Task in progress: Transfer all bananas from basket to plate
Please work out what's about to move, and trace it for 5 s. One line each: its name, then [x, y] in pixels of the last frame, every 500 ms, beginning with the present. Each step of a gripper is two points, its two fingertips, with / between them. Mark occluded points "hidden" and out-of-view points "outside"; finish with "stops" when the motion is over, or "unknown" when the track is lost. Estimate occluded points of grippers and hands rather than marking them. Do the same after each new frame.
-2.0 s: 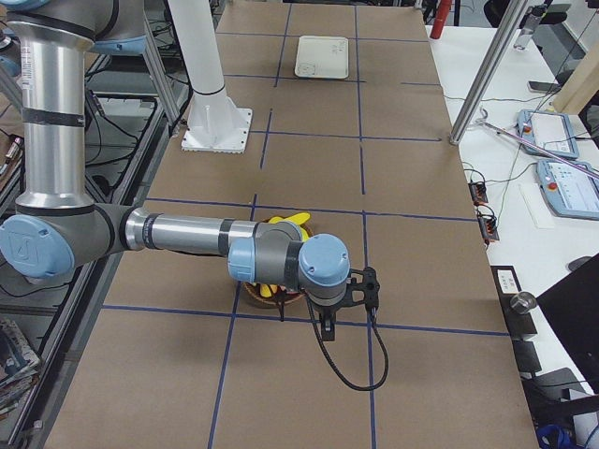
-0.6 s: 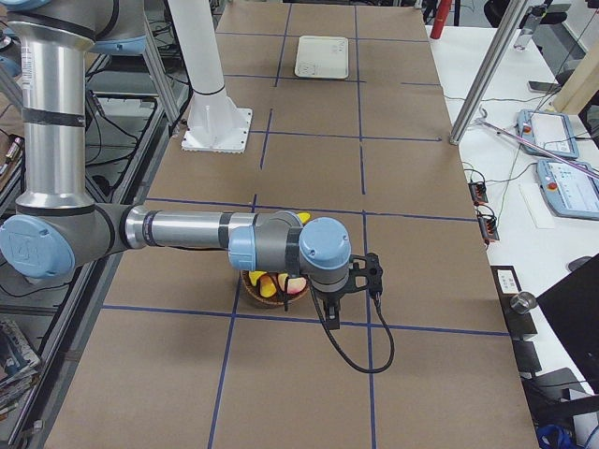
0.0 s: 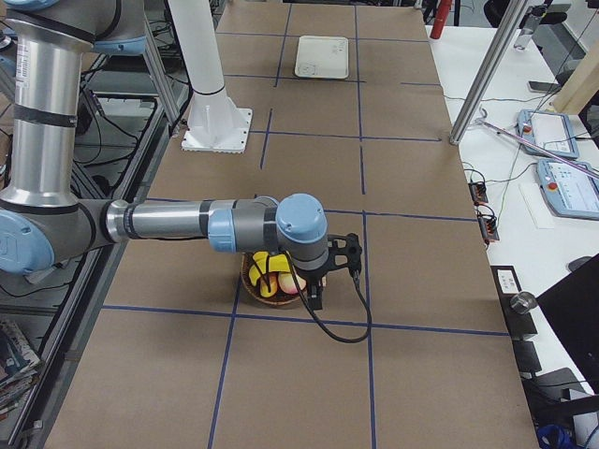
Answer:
curved yellow banana: [279, 267] [279, 267] [279, 267] [279, 267] [279, 267] [279, 267] [279, 267] [279, 267] [281, 257] [283, 241] [285, 225]
robot's right gripper: [311, 262]/[312, 296] [286, 254]/[284, 284] [273, 252]/[272, 279] [266, 254]/[267, 279] [264, 255]/[266, 279] [263, 259]/[265, 282] [264, 258]/[266, 280] [264, 261]/[266, 281] [264, 264]/[265, 275] [260, 250]/[261, 262] [266, 225]/[268, 237]

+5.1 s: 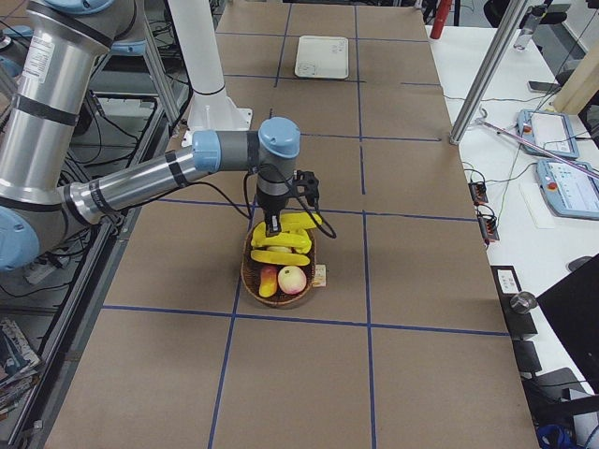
curved yellow banana: [285, 224] [317, 173] [347, 124] [336, 103] [327, 86] [321, 76] [319, 73] [317, 71] stops
robot's left gripper: outside/[338, 4] outside/[339, 3] [351, 2]/[349, 9] [358, 30]/[357, 33] [357, 51]/[361, 48] [346, 59]/[350, 52] [327, 70]/[329, 61] [322, 73]/[323, 63] [317, 78]/[318, 70] stops
robot's right gripper: [269, 222]/[272, 234] [314, 171]/[318, 182] [331, 118]/[333, 127] [322, 100]/[322, 109] [311, 82]/[310, 92] [305, 73]/[306, 83] [302, 68]/[303, 78] [299, 68]/[300, 78] [299, 68]/[300, 77] [299, 68]/[300, 78] [298, 63]/[299, 81]

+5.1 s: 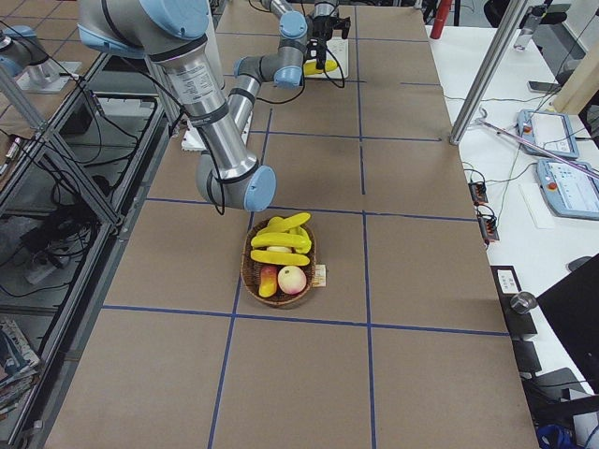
curved yellow banana: [315, 68] [325, 61] [334, 53] [337, 47] [332, 44] [328, 41] stops
robot's left gripper: [318, 76]/[319, 72] [325, 76]/[326, 74] [341, 62]/[343, 61] [338, 44]/[339, 45] [327, 39]/[328, 41] [326, 42]/[327, 45] [328, 42]/[329, 46] [329, 36]/[331, 42] [333, 28]/[335, 33] stops
robot's right gripper: [298, 62]/[299, 81] [297, 53]/[298, 76] [302, 62]/[302, 86] [308, 80]/[307, 103] [309, 85]/[308, 108] [310, 88]/[309, 110] [312, 87]/[310, 110] [318, 103]/[315, 126] [307, 150]/[303, 172] [294, 183]/[291, 205] [281, 207]/[278, 228]

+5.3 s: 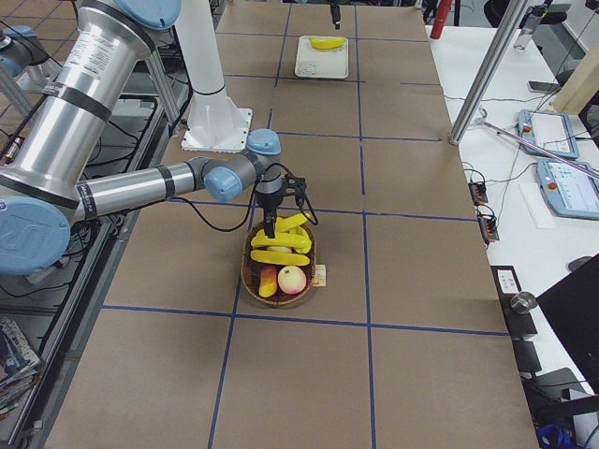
long yellow banana: [281, 240] [281, 240] [281, 240] [282, 240] [283, 240] [285, 222] [297, 187] [314, 145] [328, 108] [322, 97] [317, 86]
robot's left gripper: [333, 28]/[335, 33] [333, 28]/[336, 33] [334, 28]/[336, 33] [334, 28]/[336, 33] [334, 28]/[336, 33] [334, 28]/[337, 33] [336, 29]/[338, 34] [345, 45]/[347, 48] [347, 59]/[351, 59] [336, 71]/[340, 69] [325, 79]/[329, 77]
robot's right gripper: [273, 219]/[271, 238] [269, 228]/[268, 245] [269, 235]/[269, 248] [269, 237]/[269, 247] [270, 235]/[270, 245] [270, 220]/[270, 231] [291, 188]/[293, 199] [315, 140]/[317, 150] [316, 104]/[317, 114] [308, 88]/[309, 97] [302, 82]/[303, 91]

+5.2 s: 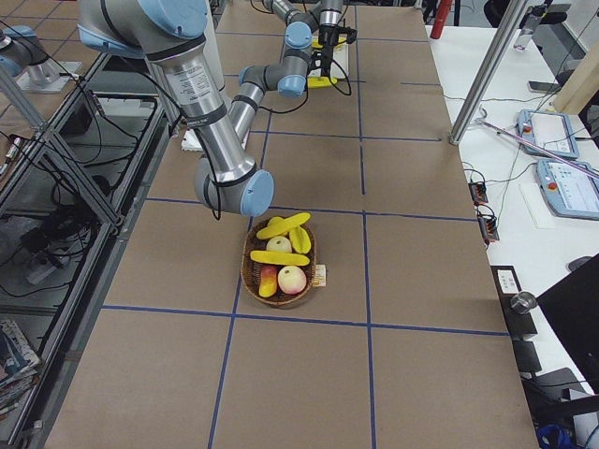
long yellow banana: [314, 81] [314, 81] [314, 81] [318, 81] [322, 79] [327, 64] [330, 51] stops
robot's left gripper: [322, 81]/[325, 79] [316, 87]/[318, 85] [314, 88]/[315, 87] [314, 88]/[315, 87] [322, 87]/[324, 86] [331, 73]/[333, 74] [330, 54]/[332, 57] [326, 50]/[328, 54] [327, 49]/[329, 53] [328, 45]/[332, 55] [328, 43]/[331, 51]
robot's right gripper: [301, 80]/[302, 89] [301, 79]/[302, 88] [301, 79]/[302, 88] [300, 73]/[302, 90] [299, 67]/[302, 89] [302, 83]/[303, 105] [309, 111]/[308, 134] [311, 114]/[310, 136] [312, 112]/[311, 134] [313, 111]/[312, 134] [311, 122]/[309, 145]

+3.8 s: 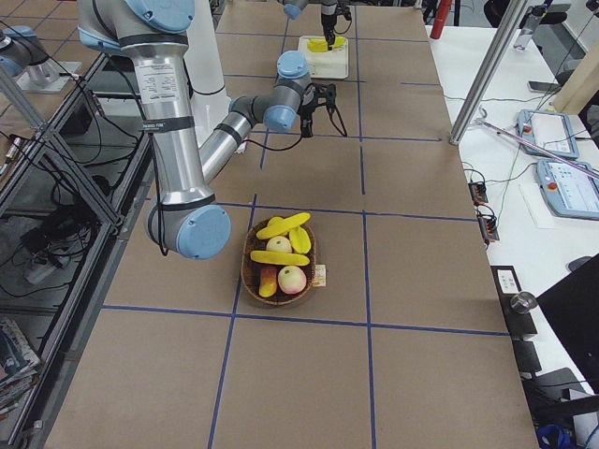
robot's right gripper: [312, 113]/[310, 135] [312, 111]/[311, 134] [313, 113]/[311, 136] [305, 139]/[302, 162] [294, 175]/[295, 198] [288, 207]/[291, 232] [284, 213]/[286, 238] [277, 212]/[281, 236] [276, 218]/[279, 239] [274, 223]/[276, 234] [280, 214]/[281, 225]

